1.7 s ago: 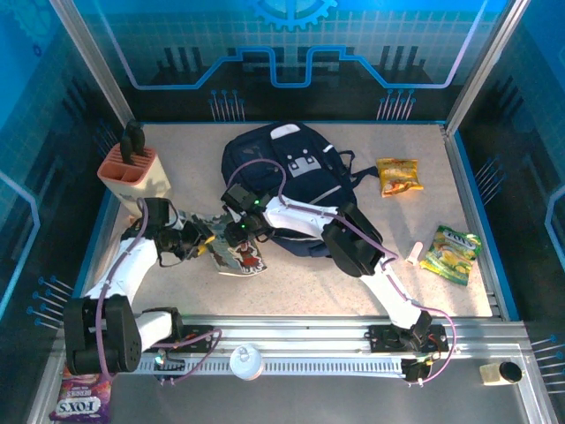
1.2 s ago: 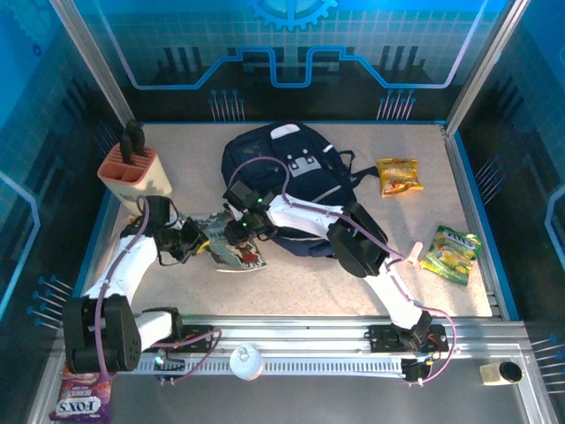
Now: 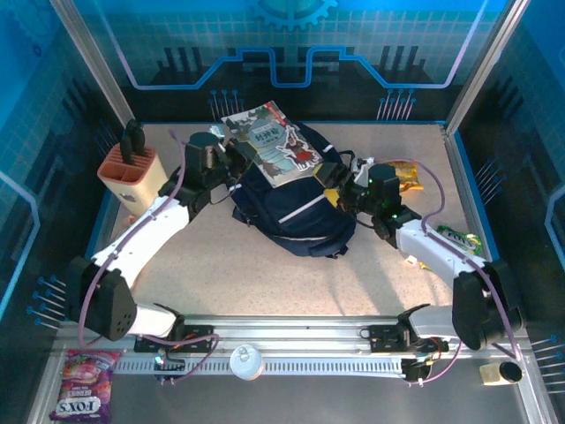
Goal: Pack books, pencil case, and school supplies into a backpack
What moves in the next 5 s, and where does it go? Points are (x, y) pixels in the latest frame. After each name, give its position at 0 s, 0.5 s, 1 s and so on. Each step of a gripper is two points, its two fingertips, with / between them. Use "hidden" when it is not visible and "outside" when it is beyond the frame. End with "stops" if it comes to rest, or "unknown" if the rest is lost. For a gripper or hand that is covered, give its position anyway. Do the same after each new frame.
illustrated picture book: (273, 144) (276, 143) (289, 146) (340, 148) (388, 162) (390, 169) (389, 173) (387, 178) (377, 181) (342, 183) (311, 183)
left gripper: (253, 150)/(253, 156) (258, 150)/(258, 155) (263, 150)/(264, 157) (293, 170)/(294, 180) (341, 216)/(334, 228) (335, 223)/(328, 232) (332, 210)/(325, 217) (328, 197)/(322, 202) (324, 185)/(319, 189) (324, 184)/(319, 187) (319, 181)/(314, 184)
right gripper: (316, 171)/(328, 195) (302, 164)/(308, 186) (307, 163)/(310, 175) (354, 165)/(356, 171) (393, 181)/(395, 186) (395, 185)/(396, 191) (394, 189)/(396, 195) (394, 193)/(396, 198) (387, 195)/(389, 200) (353, 193)/(355, 198) (326, 191)/(328, 197)

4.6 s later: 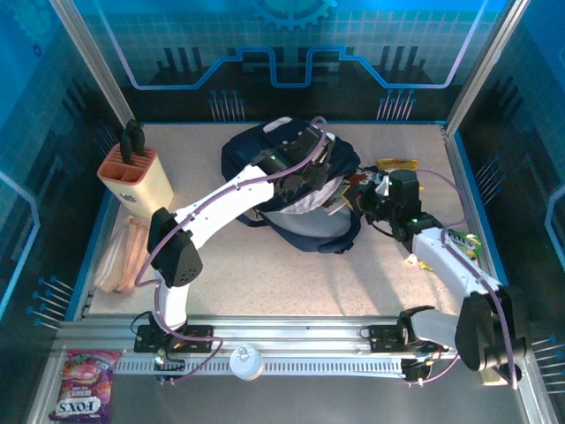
illustrated picture book: (335, 183) (305, 183) hidden hidden hidden hidden hidden hidden hidden hidden hidden
left gripper: (324, 184)/(319, 187) (318, 180)/(313, 184) (316, 180)/(310, 184) (318, 184)/(312, 191) (289, 182)/(286, 192) (258, 188)/(251, 203) (248, 195)/(237, 212) (247, 199)/(241, 209) (243, 198)/(239, 205) (250, 198)/(245, 205) (258, 198)/(254, 204)
right gripper: (346, 193)/(348, 198) (321, 191)/(323, 197) (321, 186)/(321, 201) (341, 191)/(340, 202) (354, 191)/(352, 201) (352, 192)/(349, 202) (345, 194)/(343, 204) (335, 208)/(336, 216) (327, 191)/(328, 199) (304, 201)/(306, 210) (277, 221)/(280, 231)

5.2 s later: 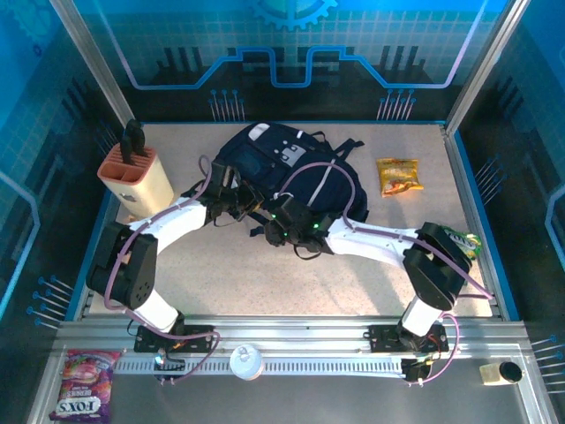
left gripper: (261, 198)/(257, 204) (262, 198)/(257, 204) (262, 197)/(257, 203) (262, 197)/(258, 203) (262, 196)/(258, 203) (261, 194)/(257, 200) (255, 183)/(251, 189) (250, 171)/(245, 178) (248, 186)/(245, 192) (247, 201)/(244, 207) (245, 216)/(243, 222)
right gripper: (266, 229)/(270, 239) (266, 222)/(270, 231) (266, 215)/(269, 222) (266, 208)/(268, 213) (286, 211)/(288, 216) (302, 215)/(304, 220) (300, 221)/(304, 228) (299, 226)/(303, 236) (282, 226)/(286, 234) (265, 226)/(269, 233) (248, 225)/(252, 231)

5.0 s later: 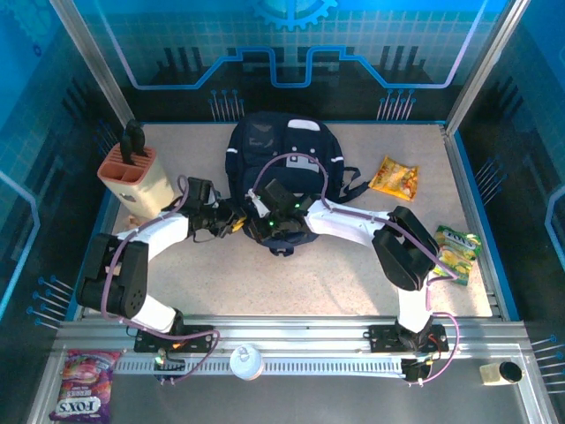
left gripper: (245, 216)/(243, 222) (244, 214)/(242, 220) (242, 213)/(239, 219) (258, 205)/(256, 213) (274, 205)/(271, 216) (282, 215)/(274, 226) (287, 224)/(277, 235) (288, 227)/(277, 237) (303, 214)/(288, 225) (299, 212)/(286, 222) (295, 210)/(283, 218)
right gripper: (248, 225)/(252, 231) (278, 233)/(282, 239) (302, 228)/(306, 235) (307, 225)/(311, 232) (309, 223)/(313, 231) (316, 221)/(320, 228) (324, 215)/(326, 222) (331, 197)/(332, 204) (332, 179)/(333, 187) (328, 170)/(329, 178) (324, 161)/(325, 169)

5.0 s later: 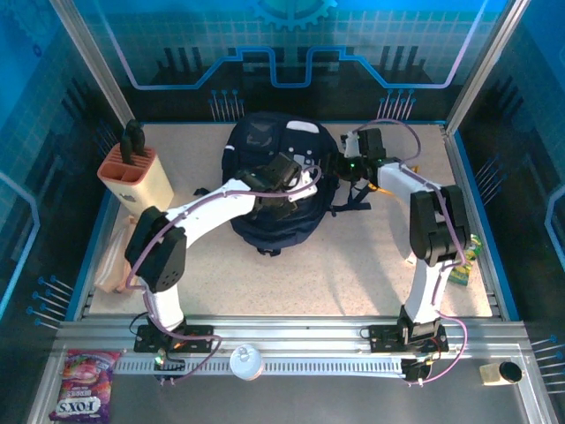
left gripper: (295, 210)/(283, 218) (287, 213)/(276, 220) stops
right gripper: (324, 161)/(325, 169) (312, 160)/(314, 168) (310, 170)/(313, 177) (311, 178)/(314, 185) (313, 181)/(316, 188) (317, 184)/(320, 191) (312, 183)/(315, 190) (307, 183)/(310, 190) (307, 184)/(310, 191) (319, 187)/(322, 194) (318, 184)/(321, 191)

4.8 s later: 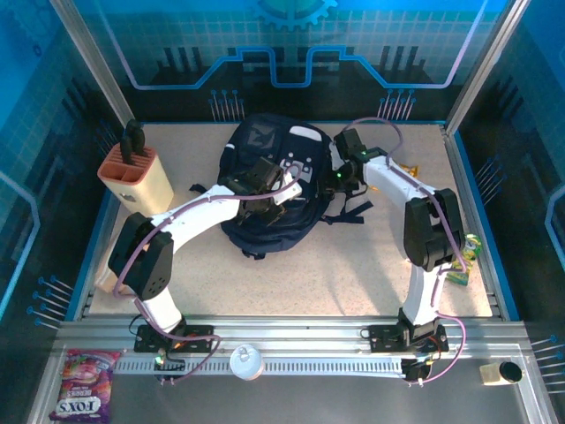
left gripper: (283, 215)/(273, 222) (283, 216)/(273, 223) (283, 216)/(273, 223) (283, 216)/(273, 223) (283, 216)/(273, 223) (284, 214)/(273, 222) (287, 207)/(277, 217) (290, 201)/(280, 211) (293, 195)/(284, 206) (296, 189)/(288, 201) (290, 201)/(286, 212)
right gripper: (319, 184)/(321, 191) (317, 185)/(320, 192) (314, 187)/(318, 194) (312, 190)/(316, 197) (313, 195)/(317, 202) (314, 201)/(319, 208) (314, 210)/(319, 217) (315, 210)/(321, 218) (316, 204)/(322, 214) (318, 198)/(324, 209) (307, 193)/(316, 209)

